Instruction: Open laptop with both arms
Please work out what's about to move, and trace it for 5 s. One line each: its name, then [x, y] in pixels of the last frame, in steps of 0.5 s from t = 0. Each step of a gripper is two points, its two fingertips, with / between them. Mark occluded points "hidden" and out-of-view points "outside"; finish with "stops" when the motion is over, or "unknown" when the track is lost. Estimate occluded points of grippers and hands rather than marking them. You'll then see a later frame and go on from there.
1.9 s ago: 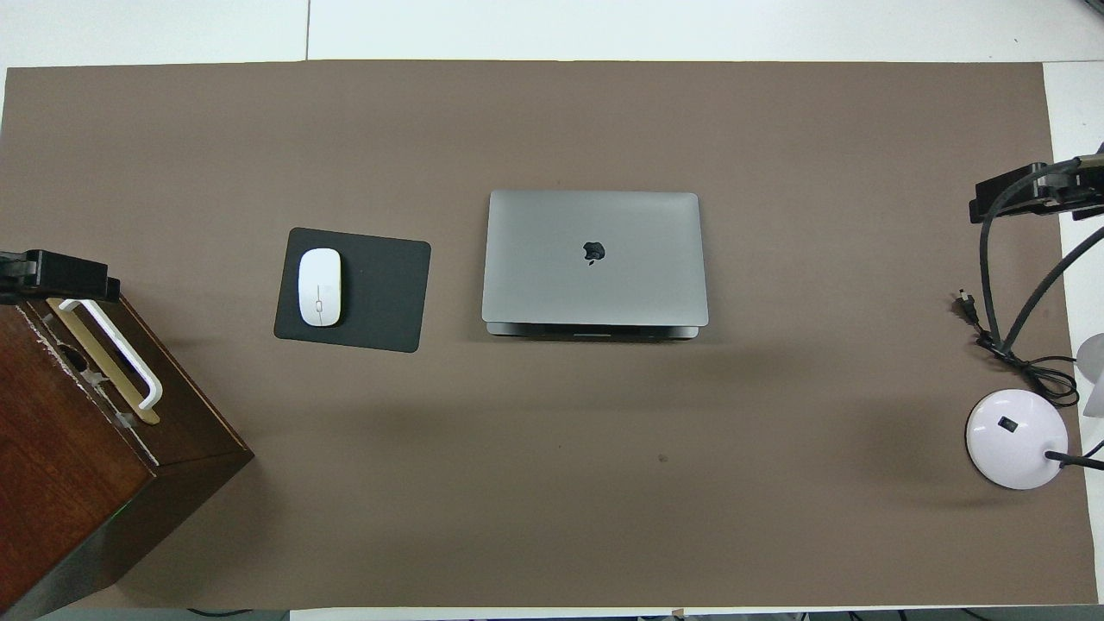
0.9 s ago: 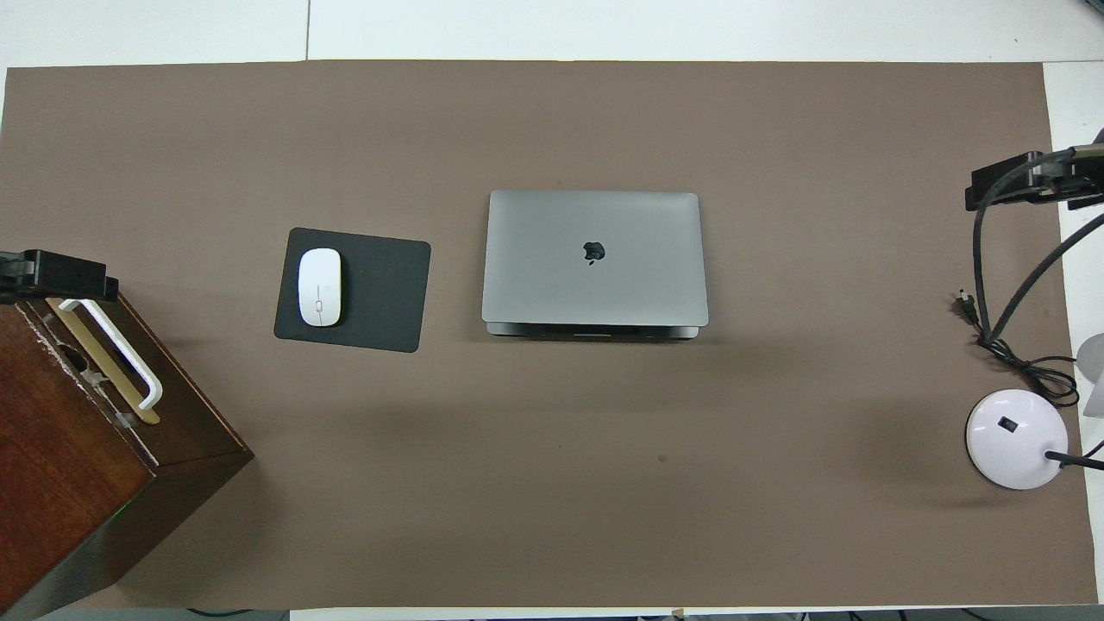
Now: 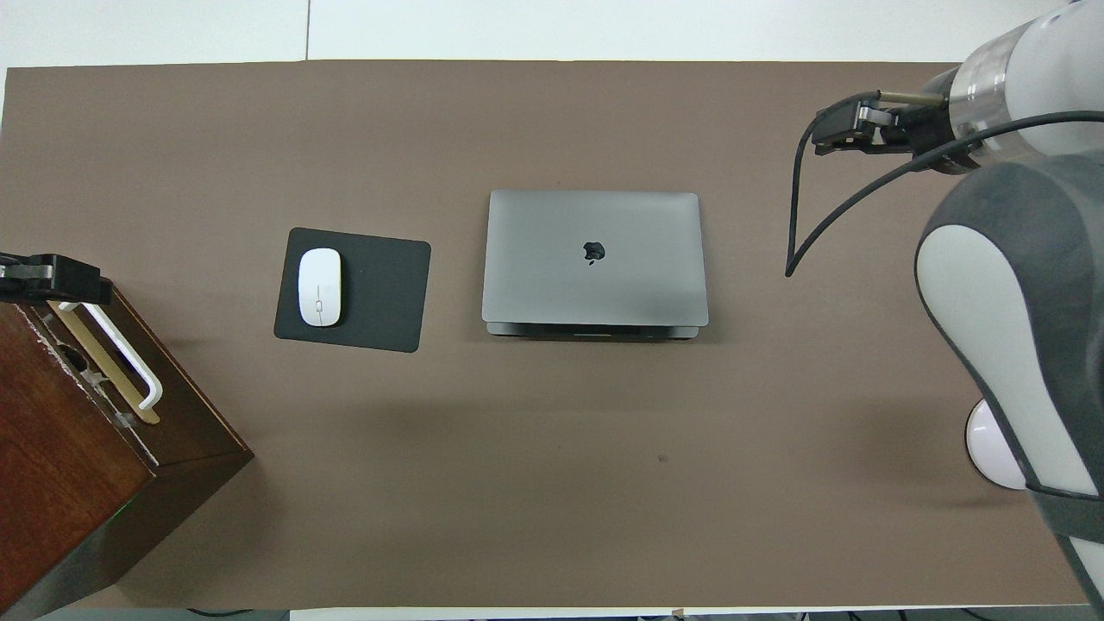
robot's left gripper: [102, 292]/[35, 294] [78, 285]/[77, 285] [182, 273]/[181, 273] [315, 287]/[315, 287] [389, 309]/[388, 309] [424, 323]/[423, 323] [452, 336]/[452, 336] [464, 337]/[463, 337] [480, 329]/[479, 329] [488, 323]/[488, 323] [493, 318]/[492, 318]
robot's right gripper: [913, 158]/[824, 143] [890, 141]/[807, 116] [783, 107]/[723, 61] [664, 78]/[659, 72] [603, 95]/[603, 94] [579, 94]/[579, 93] [559, 111]/[559, 110] [572, 150]/[565, 133] [581, 203]/[552, 138] [575, 224]/[552, 165] [558, 270]/[536, 215]

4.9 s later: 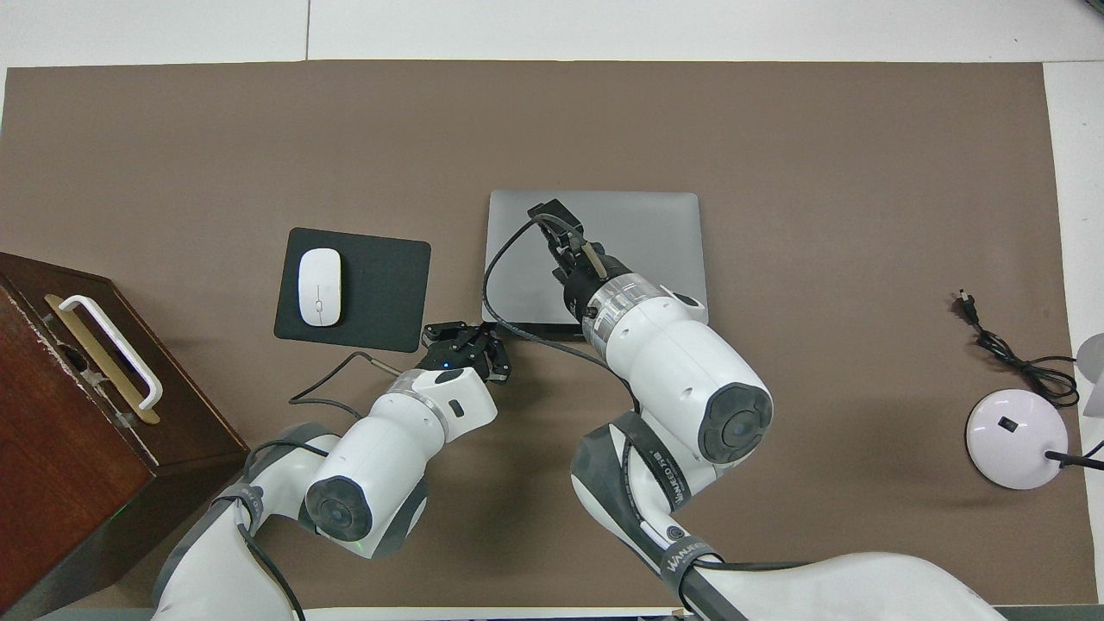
robot's right gripper: [558, 266]/[536, 211] [572, 295]/[551, 239] [581, 309]/[563, 256] [584, 323]/[567, 274] [586, 330]/[570, 282] [589, 331]/[573, 284] [591, 316]/[576, 268] [589, 299]/[573, 250] [590, 271]/[569, 216] [604, 237]/[581, 176] [626, 213]/[600, 149]

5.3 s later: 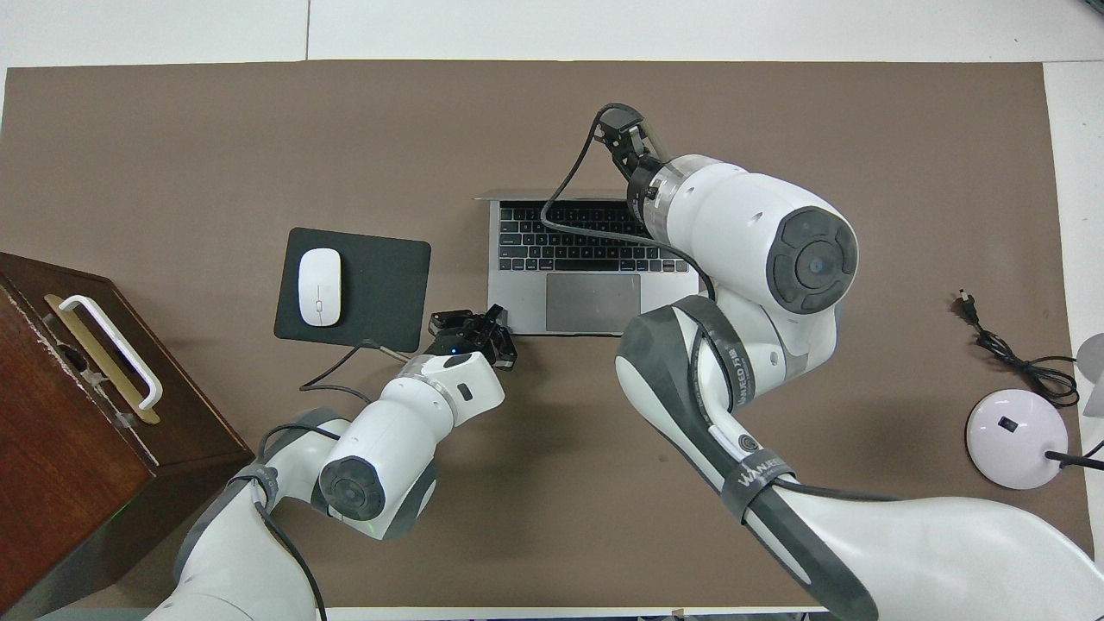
robot's left gripper: [498, 308]/[497, 308] [498, 308]/[497, 308] [498, 308]/[497, 308] [498, 308]/[497, 308] [498, 308]/[497, 308] [498, 308]/[497, 307] [499, 305]/[499, 304] [501, 298]/[501, 298] [495, 285]/[495, 285] [469, 276]/[468, 276] [394, 254]/[394, 254]
robot's right gripper: [629, 200]/[603, 135] [633, 178]/[606, 111] [643, 164]/[614, 96] [640, 158]/[611, 92] [648, 159]/[617, 92] [659, 158]/[623, 87] [677, 158]/[637, 86] [730, 153]/[680, 92] [812, 155]/[740, 118] [916, 142]/[831, 126] [1015, 129]/[920, 126]

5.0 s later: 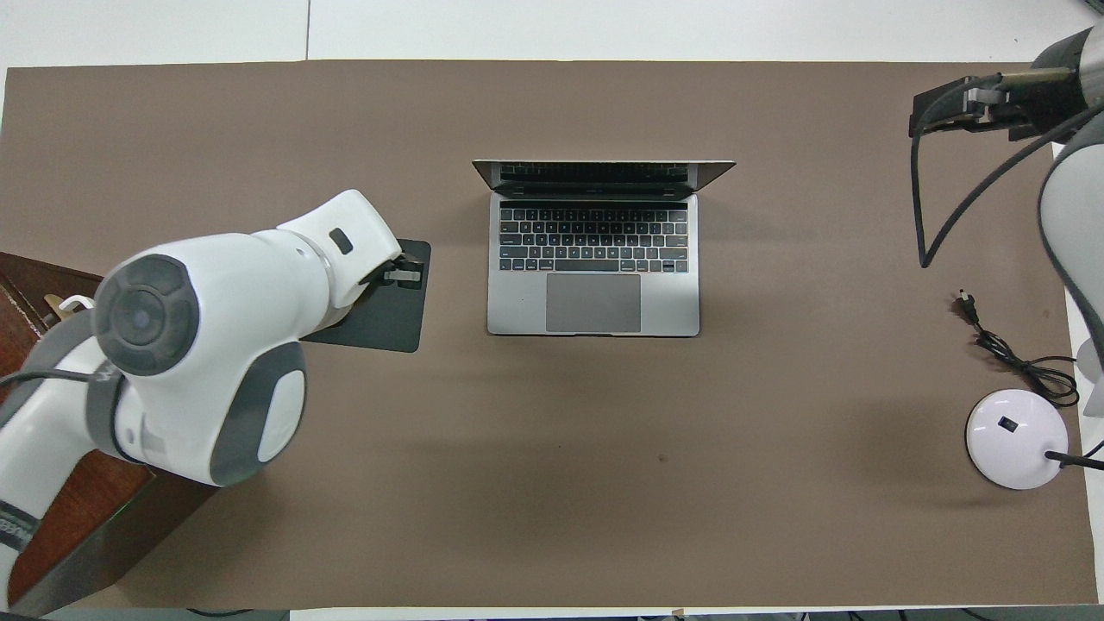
robot's left gripper: [396, 254]/[396, 254] [243, 253]/[242, 253] [89, 272]/[88, 272] [71, 289]/[9, 287] [60, 284]/outside [89, 276]/outside [83, 277]/outside [86, 278]/outside stops
robot's right gripper: [1014, 128]/[919, 125] [1038, 166]/[943, 166] [1037, 200]/[945, 199] [1029, 201]/[936, 201] [1041, 218]/[947, 217] [1046, 226]/[954, 223] [1085, 240]/[988, 238] [1090, 238]/[992, 237] [1090, 223]/[991, 222] [1090, 217]/[990, 216] [1076, 217]/[977, 214]

